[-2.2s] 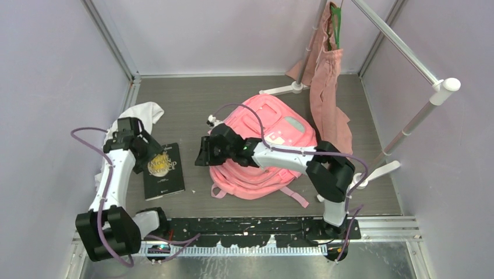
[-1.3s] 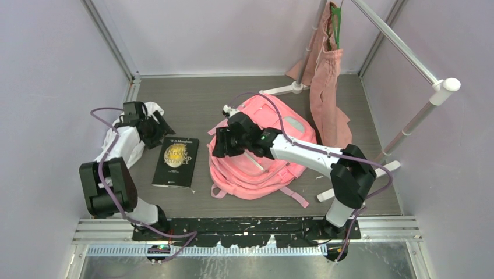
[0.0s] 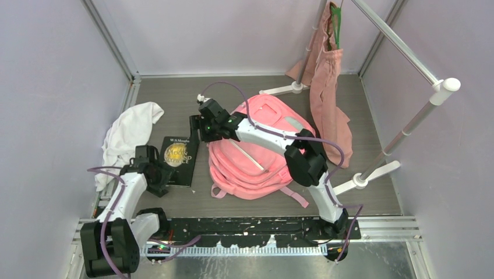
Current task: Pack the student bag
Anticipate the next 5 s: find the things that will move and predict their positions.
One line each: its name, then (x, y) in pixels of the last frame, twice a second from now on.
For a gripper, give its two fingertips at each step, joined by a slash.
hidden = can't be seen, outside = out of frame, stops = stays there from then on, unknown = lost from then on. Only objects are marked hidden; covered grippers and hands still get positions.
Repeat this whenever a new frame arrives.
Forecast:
black book with gold moon: (176, 162) (176, 162) (177, 163) (180, 165) (182, 167) (183, 170) (187, 172) (188, 172) (188, 173) (183, 171) (182, 172)
pink backpack: (262, 148) (262, 148) (262, 148) (262, 148) (266, 150) (266, 151) (266, 151) (266, 151) (266, 151) (267, 150) (272, 144)
robot's left gripper: (167, 191)/(175, 177) (164, 185)/(170, 172) (161, 185)/(168, 170) (161, 186)/(167, 172) (154, 180)/(161, 166) (152, 169)/(158, 154) (156, 169)/(161, 154) (164, 155)/(172, 142) (165, 147)/(175, 135) (159, 162)/(170, 151) (158, 175)/(168, 163)
robot's right gripper: (190, 142)/(205, 140) (181, 135)/(195, 131) (178, 139)/(191, 137) (192, 144)/(193, 144) (196, 146)/(196, 146) (194, 153)/(205, 150) (197, 140)/(211, 136) (204, 173)/(217, 166) (207, 196)/(210, 193) (205, 178)/(207, 176) (200, 161)/(214, 157)

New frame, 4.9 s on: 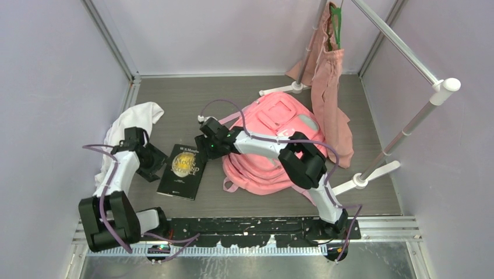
black book with gold moon: (182, 172) (182, 172) (182, 172) (182, 171) (181, 169) (180, 167) (182, 165) (182, 153) (189, 134) (200, 110) (205, 103)
robot's left gripper: (159, 177)/(169, 165) (161, 168)/(170, 157) (165, 169)/(173, 158) (166, 168)/(173, 158) (165, 166)/(171, 155) (165, 164)/(172, 154) (167, 165)/(173, 154) (150, 144)/(162, 132) (159, 144)/(172, 131) (162, 139)/(175, 129) (170, 138)/(182, 130)
robot's right gripper: (201, 161)/(214, 156) (191, 163)/(205, 164) (185, 168)/(198, 169) (191, 173)/(205, 173) (196, 169)/(198, 169) (184, 166)/(190, 167) (181, 165)/(183, 166) (182, 159)/(182, 159) (195, 132)/(196, 133) (204, 116)/(204, 116) (212, 108)/(213, 108)

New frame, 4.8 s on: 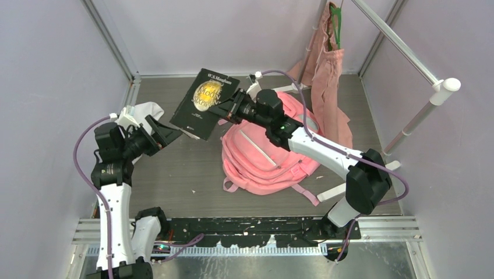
black book with gold moon: (205, 104) (205, 103) (204, 102) (204, 102) (206, 100) (207, 100) (204, 99) (208, 100) (226, 110) (205, 132) (194, 145)
robot's left gripper: (169, 140)/(181, 131) (176, 135)/(185, 130) (179, 129)/(187, 127) (176, 121)/(184, 121) (169, 122)/(180, 119) (175, 124)/(183, 119) (177, 116)/(183, 115) (181, 117)/(184, 118) (177, 108)/(183, 116) (170, 139)/(182, 130) (177, 158)/(185, 146)
robot's right gripper: (210, 108)/(210, 109) (211, 106)/(211, 107) (209, 105)/(209, 105) (210, 105)/(210, 106) (211, 104)/(212, 104) (212, 103)/(212, 104) (211, 100)/(211, 101) (209, 103)/(209, 103) (236, 116)/(236, 117) (210, 140)/(210, 140) (200, 142)/(200, 142)

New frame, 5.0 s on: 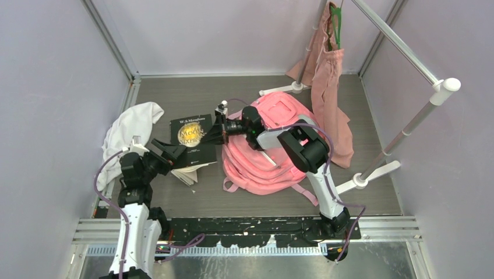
black book with gold moon: (194, 145) (192, 143) (191, 133) (193, 118) (193, 109) (195, 114) (209, 111) stops
robot's left gripper: (177, 158)/(185, 146) (180, 148)/(182, 145) (172, 133)/(173, 131) (180, 112)/(180, 110) (182, 109)/(182, 108) (180, 116)/(182, 108) (184, 134)/(182, 123) (184, 131)/(181, 121) (186, 131)/(184, 121) (187, 130)/(186, 119) (192, 137)/(193, 126)
robot's right gripper: (200, 142)/(200, 142) (198, 143)/(198, 143) (195, 132)/(205, 138) (220, 118)/(227, 125) (214, 105)/(210, 117) (211, 114)/(212, 116) (222, 109)/(223, 112) (209, 117)/(211, 119) (213, 109)/(215, 111) stops

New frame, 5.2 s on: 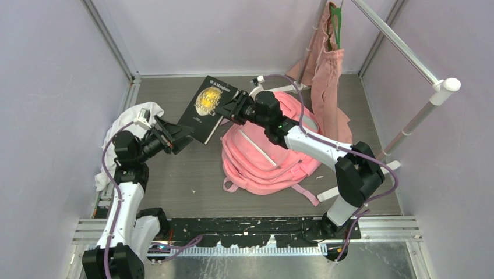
black book with gold moon: (208, 109) (206, 105) (201, 105) (197, 107) (197, 113) (196, 126) (195, 142) (193, 145) (199, 145) (213, 143) (231, 142)
robot's left gripper: (193, 138)/(194, 128) (195, 139)/(195, 129) (193, 129)/(191, 120) (190, 123)/(189, 121) (191, 125)/(191, 123) (190, 143)/(191, 142) (187, 153)/(188, 151) (186, 156)/(187, 154) (188, 151)/(190, 149) (201, 154)/(202, 152) (226, 152)/(227, 150)
robot's right gripper: (215, 110)/(218, 112) (215, 106)/(217, 108) (211, 105)/(212, 108) (208, 108)/(210, 110) (206, 115)/(217, 124) (253, 141)/(271, 138) (234, 176)/(250, 166) (238, 165)/(239, 165) (248, 120)/(248, 120) (236, 123)/(236, 123) (231, 127)/(231, 126)

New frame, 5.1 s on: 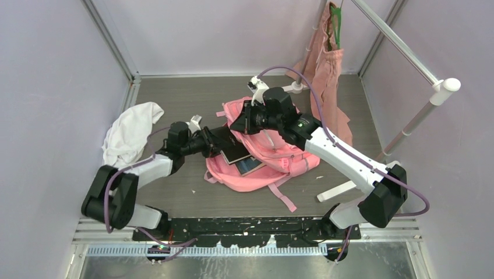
black book with gold moon: (236, 142) (252, 143) (254, 145) hidden hidden hidden hidden hidden hidden hidden hidden
pink backpack: (262, 146) (262, 146) (262, 146) (262, 146) (262, 145) (262, 144) (255, 144) (239, 144) stops
robot's left gripper: (231, 148)/(232, 145) (248, 148)/(255, 140) (222, 149)/(235, 145) (186, 156)/(203, 153) (193, 150)/(212, 148) (215, 154)/(230, 152) (222, 182)/(234, 181) (202, 156)/(222, 156) (190, 164)/(205, 157) (230, 184)/(245, 184) (192, 153)/(213, 153)
robot's right gripper: (230, 127)/(231, 127) (231, 127)/(231, 127) (231, 127)/(231, 126) (223, 145)/(240, 142) (262, 136)/(284, 138) (268, 157)/(289, 162) (254, 149)/(274, 153) (256, 137)/(276, 140) (233, 180)/(252, 176) (260, 153)/(282, 152) (248, 147)/(268, 146)

